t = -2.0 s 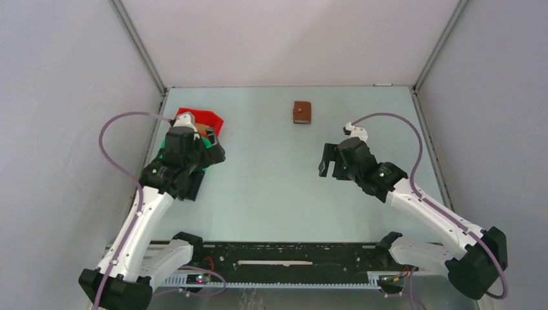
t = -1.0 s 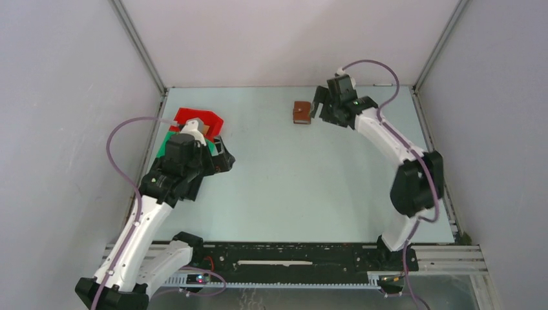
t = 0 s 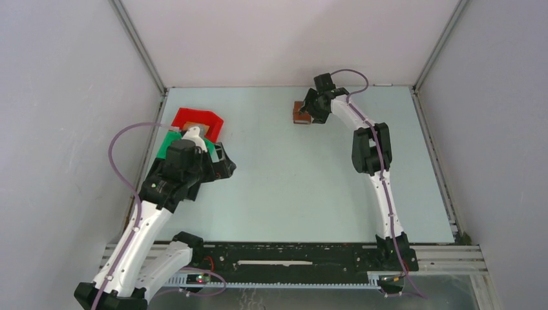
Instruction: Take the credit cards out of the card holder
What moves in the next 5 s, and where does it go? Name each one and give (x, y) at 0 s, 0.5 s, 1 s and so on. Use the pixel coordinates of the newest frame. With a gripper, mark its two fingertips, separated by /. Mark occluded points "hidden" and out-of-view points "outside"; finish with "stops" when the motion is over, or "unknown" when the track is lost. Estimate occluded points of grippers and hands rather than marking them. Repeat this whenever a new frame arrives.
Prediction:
brown leather card holder: (302, 112) (299, 111) (302, 154) (295, 183) (290, 189) (290, 189) (290, 189) (290, 189) (290, 188) (288, 193) (286, 194)
robot's left gripper: (211, 169)/(234, 165) (211, 170)/(234, 166) (217, 172)/(240, 168) (243, 182)/(265, 183) (274, 181)/(291, 185) (286, 186)/(297, 189) (285, 185)/(293, 188) (287, 184)/(291, 186) (288, 183)/(288, 183) stops
robot's right gripper: (301, 115)/(314, 122) (306, 117)/(306, 117) (315, 158)/(315, 158) (296, 197)/(301, 200) (321, 187)/(325, 191) (328, 193)/(332, 197) (325, 194)/(330, 198) (325, 195)/(329, 198) (315, 194)/(320, 198) (296, 193)/(303, 197) (287, 191)/(296, 198)

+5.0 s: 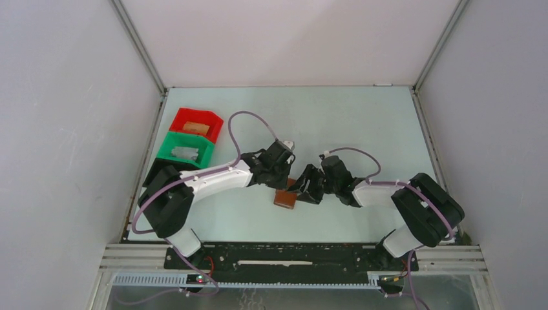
brown leather card holder: (286, 194) (284, 194) (284, 193) (284, 193) (284, 193) (288, 192) (291, 191) (297, 190) (295, 191) (292, 192) (290, 193)
robot's left gripper: (286, 186)/(286, 186) (285, 189)/(285, 189) (280, 183)/(280, 183) (278, 191)/(289, 194) (280, 189)/(287, 191) (281, 187)/(281, 187) (271, 180)/(271, 180) (289, 182)/(289, 182) (283, 183)/(283, 183) (260, 191)/(260, 191) (259, 188)/(259, 188)
robot's right gripper: (287, 191)/(296, 198) (288, 194)/(294, 199) (293, 194)/(293, 194) (294, 194)/(294, 194) (294, 194)/(294, 194) (294, 194)/(294, 194) (299, 190)/(301, 191) (315, 183)/(327, 190) (316, 187)/(323, 191) (307, 179)/(313, 182) (297, 188)/(304, 190)

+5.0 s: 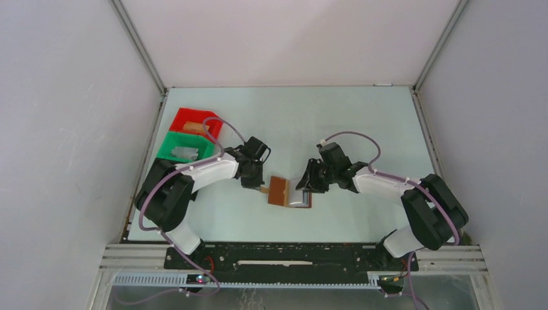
robot's left gripper: (259, 188)/(259, 188) (258, 187)/(258, 187) (242, 177)/(249, 176) (258, 163)/(263, 162) (279, 172)/(282, 171) (281, 176)/(281, 176) (279, 184)/(279, 184) (281, 183)/(281, 183) (286, 186)/(287, 186) (284, 191)/(285, 190) (285, 190)/(285, 190)
robot's right gripper: (297, 188)/(303, 190) (288, 190)/(293, 192) (275, 187)/(280, 189) (274, 189)/(279, 191) (279, 187)/(283, 188) (276, 192)/(276, 192) (282, 195)/(282, 195) (304, 188)/(305, 188) (301, 188)/(301, 188) stops

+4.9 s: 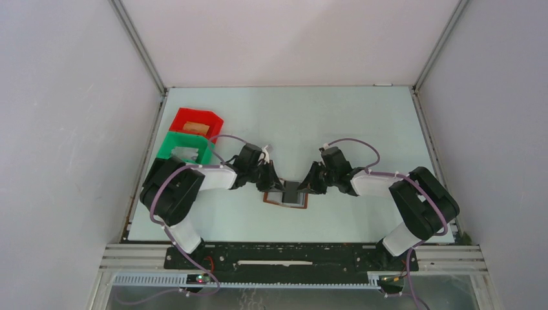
black credit card: (290, 192) (289, 192) (282, 191) (272, 190) (270, 193) (272, 190) (275, 187) (276, 184) (273, 180) (267, 173) (253, 169)
robot's left gripper: (285, 190)/(285, 190) (283, 189)/(283, 189) (275, 188)/(275, 188) (266, 188)/(266, 188) (266, 189)/(266, 189) (271, 188)/(271, 188) (271, 180)/(271, 180) (274, 179)/(274, 179) (271, 176)/(271, 176) (261, 165)/(261, 165) (249, 159)/(249, 159)
robot's right gripper: (297, 190)/(298, 190) (297, 189)/(297, 189) (296, 189)/(296, 189) (296, 190)/(296, 190) (299, 193)/(301, 194) (283, 190)/(285, 191) (284, 193)/(285, 194) (288, 192)/(290, 193) (320, 184)/(322, 186) stops

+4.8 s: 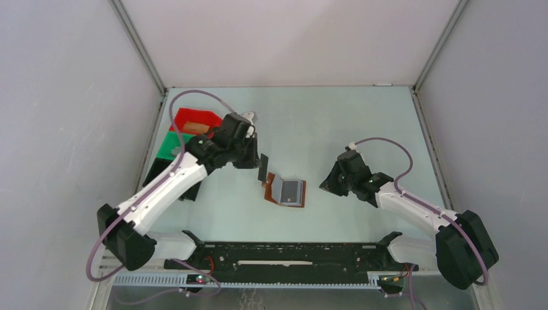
black credit card: (263, 168) (232, 170) (202, 173) (176, 175) hidden hidden hidden hidden hidden hidden hidden
robot's left gripper: (260, 164)/(260, 164) (217, 156)/(217, 156) (181, 157)/(181, 157) (169, 167)/(169, 167) (166, 172)/(166, 172) (168, 178)/(174, 170) (173, 152)/(191, 138) (264, 171)/(281, 170) (279, 183)/(294, 180) (274, 187)/(288, 183) (274, 187)/(287, 182)
robot's right gripper: (322, 186)/(324, 187) (319, 187)/(321, 188) (316, 190)/(318, 190) (316, 190)/(318, 191) (313, 189)/(315, 190) (308, 192)/(311, 193) (306, 183)/(311, 185) (294, 182)/(297, 184) (297, 185)/(299, 186) (295, 187)/(298, 189) (290, 189)/(292, 190)

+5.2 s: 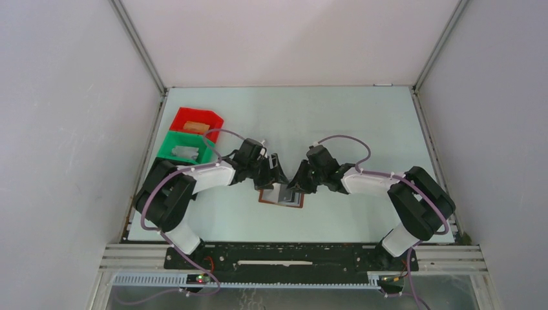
robot's left gripper: (274, 187)/(288, 182) (263, 177)/(277, 169) (257, 176)/(271, 167) (253, 176)/(268, 166) (255, 175)/(269, 168) (264, 180)/(273, 176) (263, 186)/(266, 185) (259, 185)/(263, 183) (257, 187)/(260, 186) (268, 187)/(268, 187) (272, 188)/(272, 188)
robot's right gripper: (288, 188)/(290, 190) (277, 188)/(280, 189) (266, 184)/(272, 187) (259, 179)/(266, 182) (276, 186)/(281, 188) (277, 185)/(281, 187) (284, 185)/(287, 187) (280, 185)/(283, 187) (270, 185)/(273, 187) (280, 190)/(282, 192) (285, 189)/(289, 192)

